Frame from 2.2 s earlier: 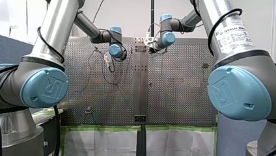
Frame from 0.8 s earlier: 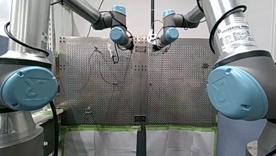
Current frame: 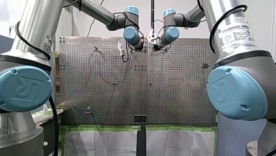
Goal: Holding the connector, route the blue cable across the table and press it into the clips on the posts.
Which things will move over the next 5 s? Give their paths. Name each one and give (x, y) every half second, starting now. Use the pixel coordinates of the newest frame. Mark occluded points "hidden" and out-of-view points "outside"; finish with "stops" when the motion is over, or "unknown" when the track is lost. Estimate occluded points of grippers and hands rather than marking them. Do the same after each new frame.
blue cable with connector: (105, 77) (105, 77) (105, 77) (105, 77) (106, 77) (107, 78) (109, 78) (110, 79) (112, 79) (114, 79) (115, 80)
robot's left gripper: (140, 45) (142, 47) (144, 49) (143, 49) (141, 52) (140, 59) (141, 67) (140, 85) (143, 82) (145, 86) (144, 83)
robot's right gripper: (155, 48) (155, 48) (156, 48) (156, 48) (155, 49) (156, 58) (158, 66) (159, 74) (161, 83) (163, 84) (166, 85)

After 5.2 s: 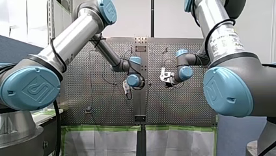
robot's left gripper: (143, 82) (142, 84) (142, 86) (145, 86) (150, 81) (161, 83) (161, 90) (163, 84) (161, 90) (164, 86) (163, 85)
robot's right gripper: (167, 84) (170, 82) (172, 82) (173, 82) (174, 83) (178, 83) (177, 83) (177, 83) (176, 83) (176, 83) (175, 79)

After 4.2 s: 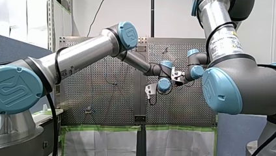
blue cable with connector: (119, 80) (120, 79) (120, 78) (120, 76) (121, 75) stops
robot's left gripper: (163, 88) (165, 86) (163, 80) (161, 72) (159, 54) (157, 50) (157, 51) (156, 56) (156, 54) (158, 57) (160, 52)
robot's right gripper: (176, 83) (176, 83) (176, 73) (176, 59) (175, 53) (175, 49) (175, 47) stops

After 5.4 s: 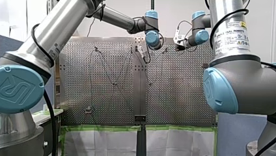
robot's left gripper: (157, 44) (151, 34) (149, 33) (148, 41) (146, 49) (143, 56) (139, 63) (133, 69) (120, 84) (111, 93) (108, 96)

